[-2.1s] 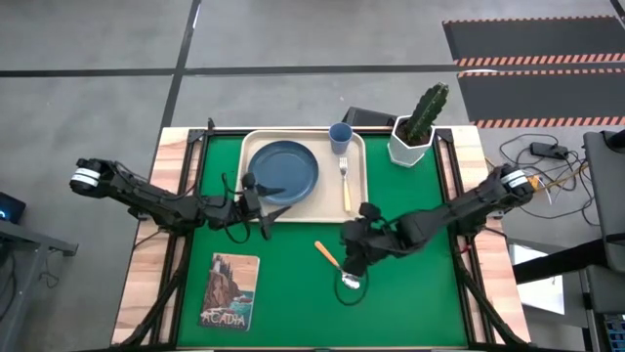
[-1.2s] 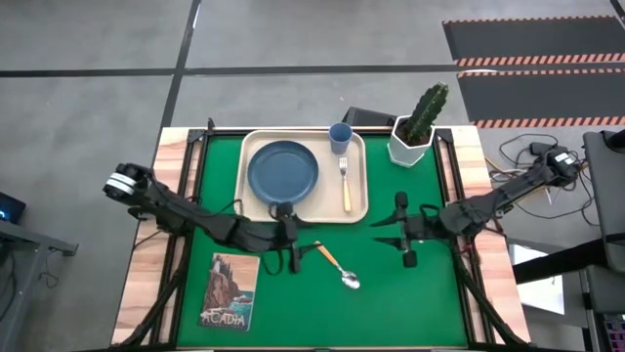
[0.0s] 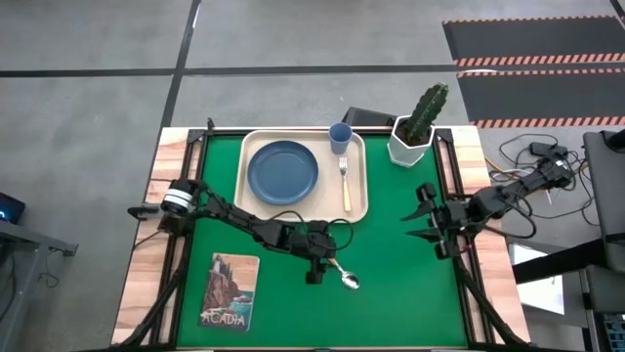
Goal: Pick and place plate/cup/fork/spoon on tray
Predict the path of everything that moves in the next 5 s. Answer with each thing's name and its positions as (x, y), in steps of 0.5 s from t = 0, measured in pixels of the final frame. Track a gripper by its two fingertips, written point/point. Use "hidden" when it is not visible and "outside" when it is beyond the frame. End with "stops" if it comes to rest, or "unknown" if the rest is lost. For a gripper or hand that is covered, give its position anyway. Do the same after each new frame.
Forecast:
spoon with orange handle: (338, 265) (338, 264) (339, 262) (339, 259) (339, 258) (341, 245) (335, 204) (335, 179) (343, 177) (339, 178) (329, 182)
robot's left gripper: (337, 252)/(336, 266) (332, 253)/(331, 264) (330, 259)/(330, 259) (330, 255)/(330, 258) (327, 252)/(328, 259) (327, 252)/(328, 254) (322, 204)/(324, 206) (329, 196)/(331, 197) (338, 188)/(341, 189) (331, 191)/(333, 192) (324, 191)/(327, 192)
robot's right gripper: (410, 229)/(407, 219) (410, 230)/(407, 219) (410, 230)/(406, 220) (410, 230)/(406, 220) (410, 230)/(406, 220) (409, 231)/(405, 221) (410, 230)/(406, 220) (413, 228)/(409, 218) (431, 219)/(427, 209) stops

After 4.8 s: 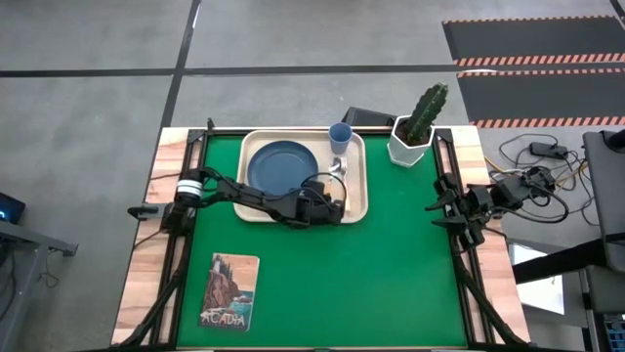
robot's left gripper: (325, 192)/(328, 193) (323, 191)/(326, 192) (324, 193)/(326, 193) (320, 191)/(323, 191) (316, 192)/(319, 193) (319, 192)/(322, 192) (319, 191)/(324, 192) (321, 192)/(330, 194) (327, 193)/(336, 199) (325, 215)/(328, 227) (311, 225)/(312, 239)
robot's right gripper: (429, 222)/(424, 212) (429, 222)/(424, 212) (428, 222)/(424, 212) (428, 222)/(423, 213) (428, 222)/(423, 213) (427, 223)/(423, 213) (427, 223)/(423, 213) (427, 223)/(423, 213) (424, 216)/(420, 207) (401, 212)/(401, 210) (381, 220)/(381, 220)

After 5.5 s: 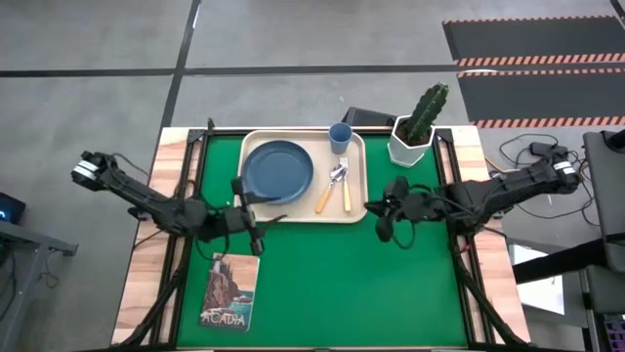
robot's right gripper: (366, 204)/(366, 204) (353, 177)/(353, 177) (343, 175)/(343, 175) (343, 170)/(343, 170) (339, 170)/(339, 170) (331, 166)/(331, 166) (336, 180)/(336, 180) (334, 199)/(334, 199) (330, 194)/(330, 194) (333, 198)/(333, 198) (330, 200)/(330, 200)

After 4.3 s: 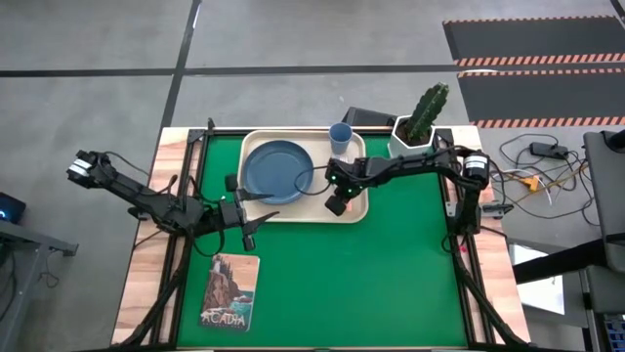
robot's left gripper: (271, 194)/(275, 208) (271, 194)/(275, 208) (271, 194)/(275, 208) (271, 194)/(275, 208) (271, 194)/(275, 208) (271, 194)/(275, 208) (271, 195)/(275, 209) (244, 212)/(244, 213) (242, 213)/(242, 214) (241, 201)/(242, 202) (242, 201)/(242, 202)
robot's right gripper: (334, 195)/(334, 195) (330, 200)/(330, 200) (332, 193)/(332, 193) (342, 195)/(342, 195) (339, 190)/(339, 190) (341, 194)/(341, 194) (340, 195)/(340, 195) (355, 195)/(355, 195) (392, 196)/(392, 196) (402, 204)/(402, 204) (400, 197)/(400, 197)

